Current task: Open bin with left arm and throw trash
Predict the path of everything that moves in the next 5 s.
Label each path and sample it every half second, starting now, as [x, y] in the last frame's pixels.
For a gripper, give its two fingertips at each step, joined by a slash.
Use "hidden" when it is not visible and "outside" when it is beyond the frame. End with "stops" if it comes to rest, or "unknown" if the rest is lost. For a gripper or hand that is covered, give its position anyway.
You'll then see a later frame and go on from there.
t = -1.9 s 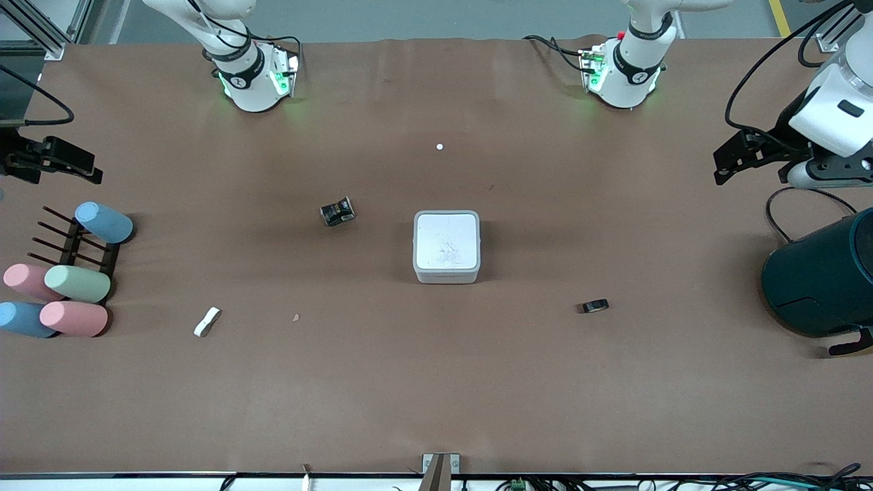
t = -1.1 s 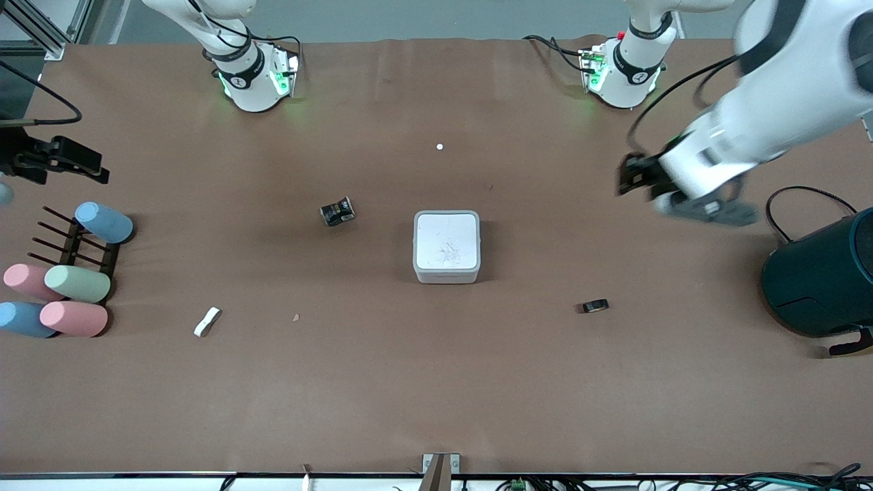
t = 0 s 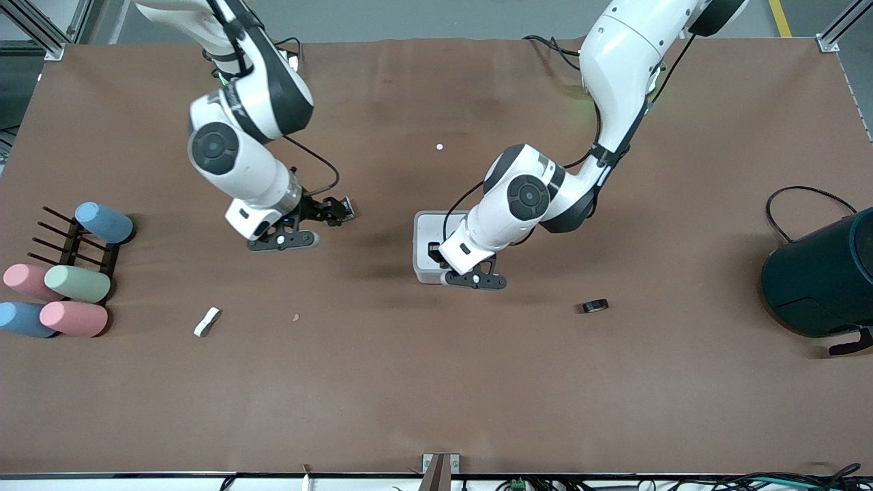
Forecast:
crumpled black packet: [337, 211] [337, 211] [337, 211] [337, 211] [337, 211] [337, 211] [337, 211] [338, 213] [349, 238] [408, 239] [438, 230]
small black wrapper: [593, 306] [593, 306] [593, 306] [593, 306] [593, 306] [593, 305] [592, 303] [592, 297] [594, 289] [598, 282] [583, 275]
robot's left gripper: [441, 265]/[442, 265] [540, 275]/[541, 275] [608, 300]/[630, 305] [585, 299]/[621, 310] [588, 301]/[612, 308] [591, 304]/[600, 307] [594, 303]/[603, 305] [597, 298]/[606, 301] [600, 291]/[609, 294] [603, 281]/[612, 284] [588, 266]/[598, 268]
robot's right gripper: [299, 226]/[338, 222] [316, 219]/[352, 213] [318, 212]/[352, 205] [322, 213]/[355, 206] [324, 215]/[357, 208] [322, 215]/[355, 209] [322, 216]/[353, 210] [327, 217]/[348, 212] [339, 243]/[357, 243] [393, 256]/[412, 259] [431, 233]/[449, 235]

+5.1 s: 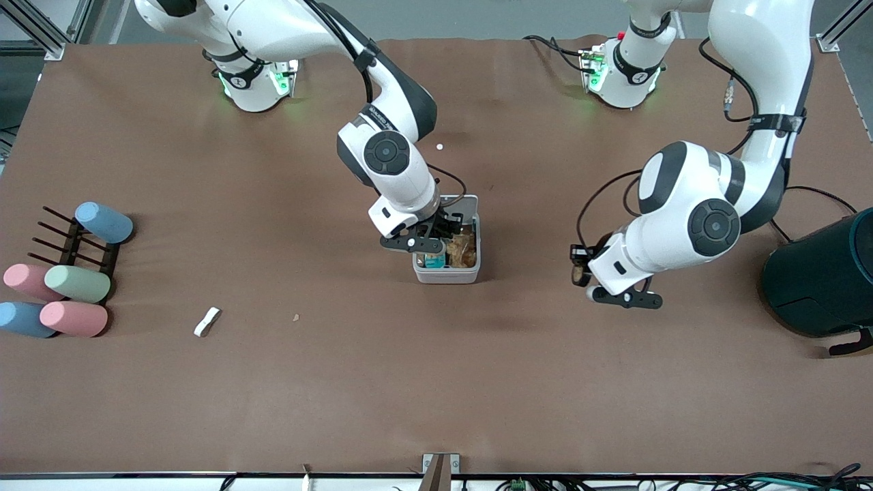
small black wrapper: [578, 273] [528, 267] [485, 265] [467, 253] stops
small white wrapper: [207, 322] [207, 322] [207, 322] [207, 322] [208, 322] [215, 325] [221, 328] [233, 328] [346, 284] [421, 247] [441, 232]
robot's left gripper: [578, 263]/[587, 264] [524, 256]/[533, 257] [472, 253]/[481, 253] [457, 241]/[466, 240] [455, 239]/[470, 235] [470, 248]/[507, 240] [566, 265]/[610, 258] [678, 196]/[733, 199] [737, 177]/[798, 182] [742, 180]/[802, 180] [750, 182]/[808, 180]
robot's right gripper: [428, 232]/[450, 235] [413, 226]/[451, 232] [308, 248]/[346, 265] [197, 283]/[230, 305] [187, 310]/[217, 329] [191, 310]/[218, 326] [204, 321]/[211, 325] [231, 326]/[236, 330] [350, 283]/[356, 287] [417, 240]/[425, 243] [435, 224]/[443, 226]

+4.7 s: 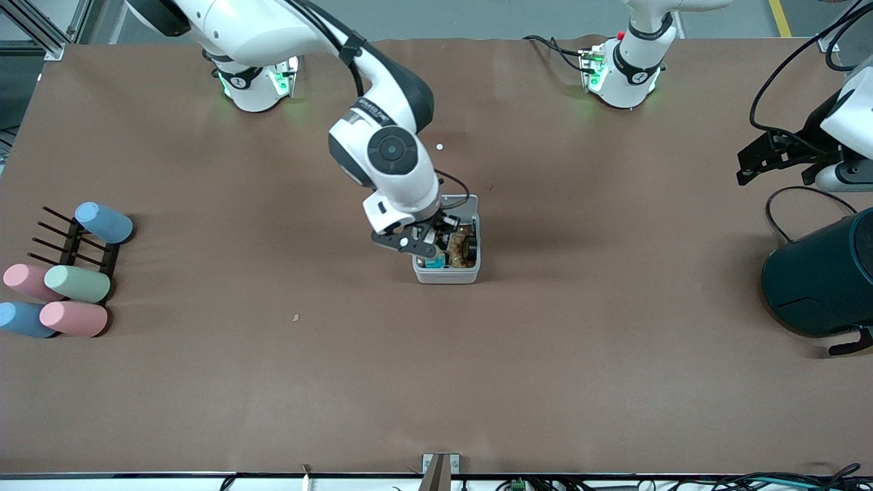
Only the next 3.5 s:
robot's right gripper: [430, 230]/[437, 232] [431, 225]/[445, 228] [418, 231]/[444, 238] [323, 222]/[352, 235] [156, 176]/[197, 182] [117, 156]/[170, 160] [111, 154]/[164, 158] [72, 150]/[127, 154]

